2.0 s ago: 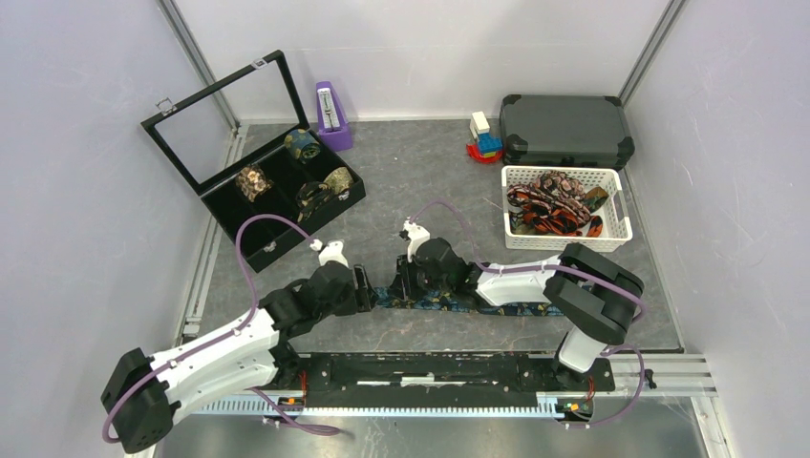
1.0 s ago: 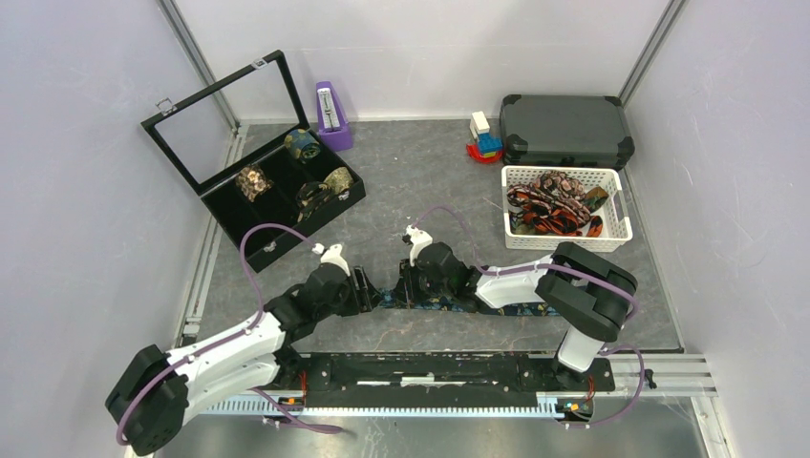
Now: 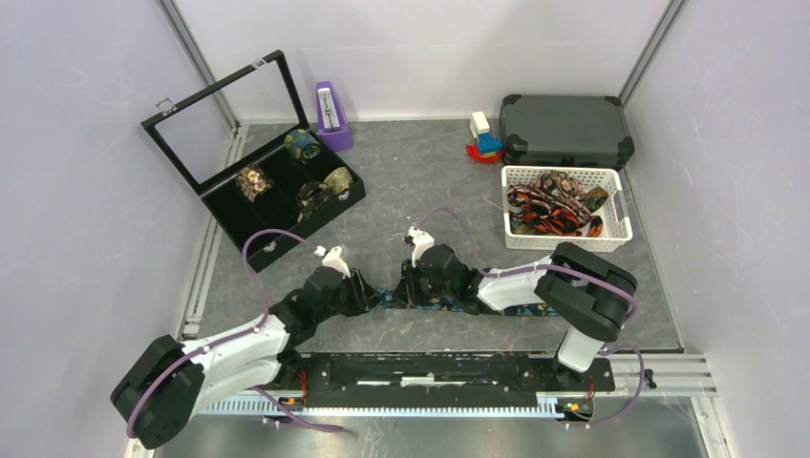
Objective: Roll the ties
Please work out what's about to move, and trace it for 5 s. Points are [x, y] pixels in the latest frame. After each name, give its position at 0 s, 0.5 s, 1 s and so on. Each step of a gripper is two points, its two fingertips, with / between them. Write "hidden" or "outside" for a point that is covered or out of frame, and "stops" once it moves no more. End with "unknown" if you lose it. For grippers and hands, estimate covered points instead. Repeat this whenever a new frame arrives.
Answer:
blue patterned tie: [466, 304] [465, 304] [461, 302] [452, 302] stops
robot's left gripper: [375, 297]/[383, 296] [379, 296]/[379, 296] [366, 292]/[367, 292] [358, 292]/[359, 292] [353, 294]/[353, 294] [347, 291]/[347, 291] stops
robot's right gripper: [394, 294]/[395, 294] [393, 294]/[395, 293] [392, 289]/[396, 287] [375, 292]/[375, 292] [361, 296]/[361, 296] [354, 294]/[354, 294] [356, 295]/[356, 295] [356, 295]/[356, 295] [363, 295]/[363, 295] [405, 286]/[405, 285] [449, 269]/[450, 269]

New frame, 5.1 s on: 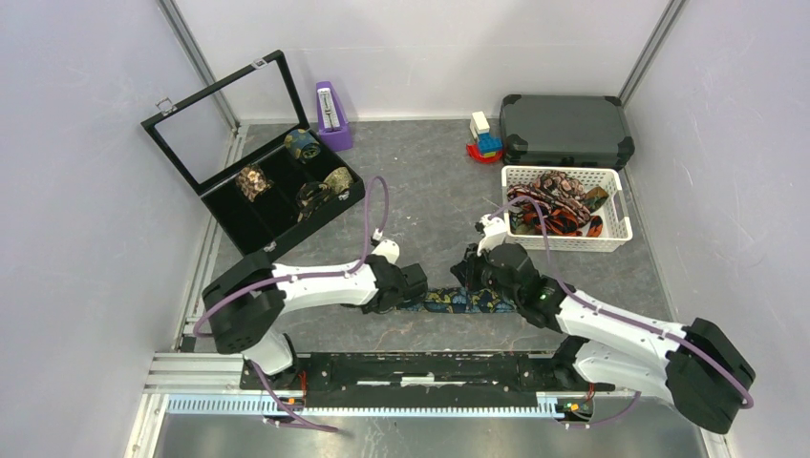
robot's left gripper: [347, 290]/[348, 290] [356, 292]/[357, 292] [361, 294]/[361, 294] [361, 294]/[368, 298] [369, 293]/[379, 297] [376, 288]/[391, 293] [348, 279]/[377, 284] [333, 293]/[364, 291] stops
robot's right gripper: [452, 268]/[453, 268] [460, 270]/[461, 270] [463, 273]/[464, 273] [463, 273]/[464, 273] [463, 275]/[464, 275] [456, 275]/[457, 275] [424, 276]/[430, 274] [385, 287]/[392, 283] [373, 292]/[382, 288] stops

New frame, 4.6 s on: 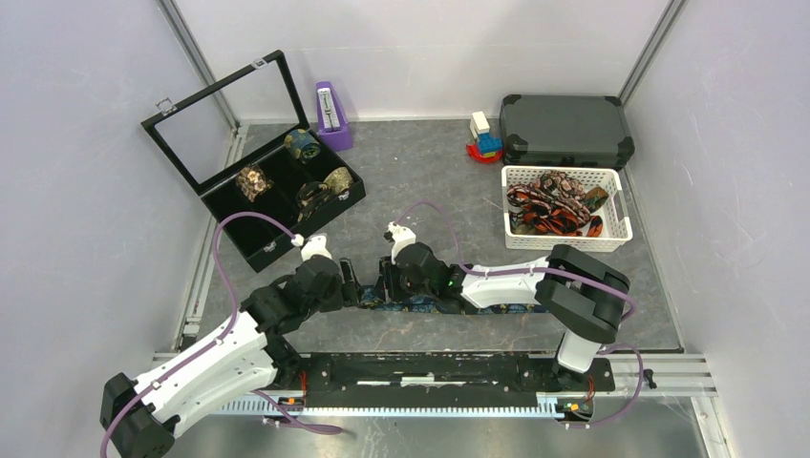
robot's left gripper: [334, 293]/[361, 289] [338, 296]/[364, 292] [342, 296]/[368, 292] [351, 299]/[372, 296] [356, 293]/[372, 290] [360, 296]/[373, 294] [364, 295]/[373, 293] [371, 294]/[372, 294] [370, 293]/[370, 293] [366, 293]/[367, 293] [355, 292]/[356, 292]

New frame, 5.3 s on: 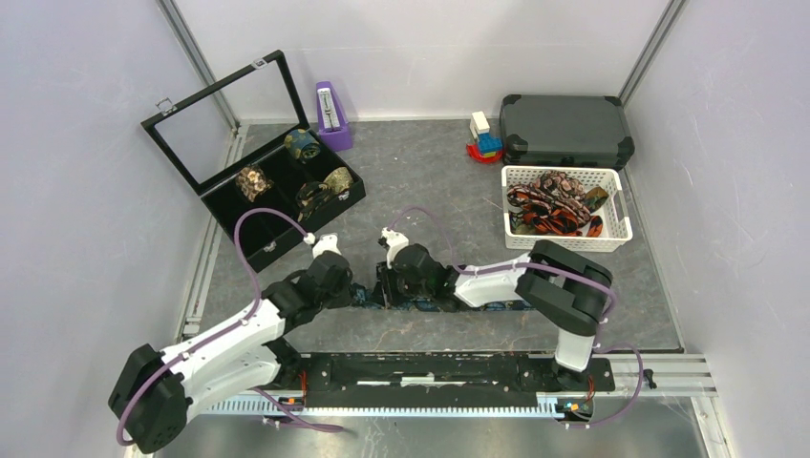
robot's left gripper: [351, 291]/[352, 291] [349, 289]/[350, 289] [349, 287]/[349, 287] [350, 288]/[351, 289] [360, 291]/[360, 291] [365, 292]/[367, 294] [366, 292]/[378, 299] [380, 293]/[396, 300] [378, 280]/[405, 288] [339, 282]/[365, 283] [330, 287]/[355, 285]
robot's right gripper: [371, 298]/[374, 297] [408, 282]/[413, 280] [441, 275]/[447, 273] [465, 268]/[473, 267] [476, 271]/[485, 270] [477, 273]/[486, 271] [477, 273]/[486, 272] [473, 273]/[482, 272] [453, 273]/[463, 271] [406, 277]/[418, 272] [377, 282]/[383, 279]

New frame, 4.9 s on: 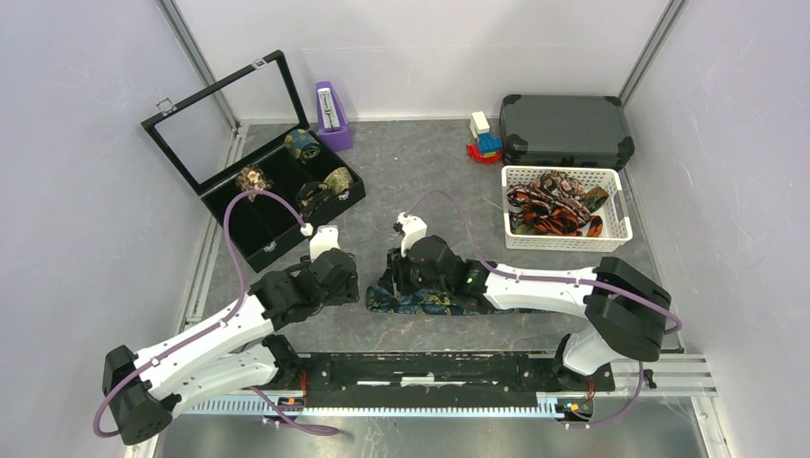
robot's left gripper: [330, 287]/[355, 285] [331, 287]/[356, 285] [339, 289]/[363, 288] [349, 290]/[373, 289] [364, 292]/[386, 293] [372, 295]/[389, 294] [379, 293]/[392, 293] [386, 292]/[392, 292] [384, 294]/[389, 294] [370, 289]/[376, 288] [359, 289]/[365, 288]
robot's right gripper: [380, 281]/[386, 278] [377, 288]/[380, 287] [384, 290]/[387, 288] [392, 294]/[395, 293] [396, 294]/[399, 293] [399, 293]/[401, 292] [399, 293]/[401, 292] [399, 293]/[401, 292] [399, 293]/[402, 291] [392, 289]/[395, 287] [377, 289]/[379, 287]

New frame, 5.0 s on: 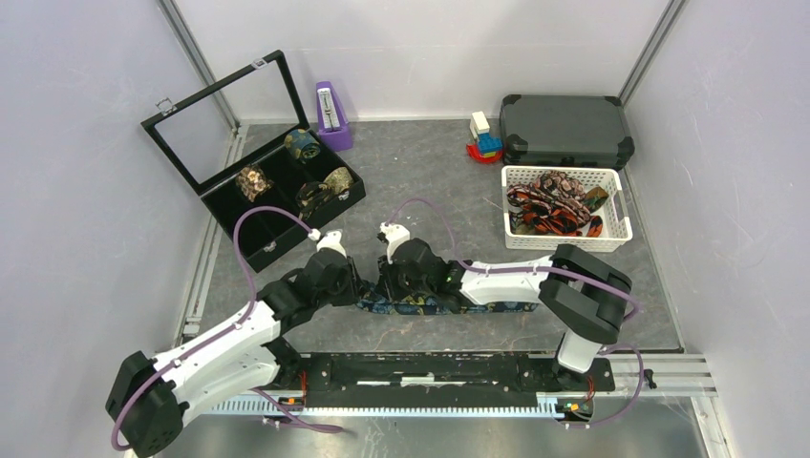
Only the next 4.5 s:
robot's left gripper: [359, 289]/[365, 288] [352, 290]/[359, 290] [352, 291]/[358, 291] [351, 291]/[358, 292] [348, 292]/[355, 293] [356, 295]/[362, 298] [362, 298]/[368, 301] [359, 296]/[375, 304] [361, 291]/[387, 304] [360, 286]/[391, 296]
robot's right gripper: [377, 288]/[379, 287] [369, 293]/[370, 292] [394, 306]/[395, 305] [400, 294]/[402, 293] [441, 284]/[443, 283] [455, 282]/[457, 281] [460, 282]/[462, 282] [460, 282]/[463, 282] [459, 281]/[462, 281] [452, 274]/[454, 273]

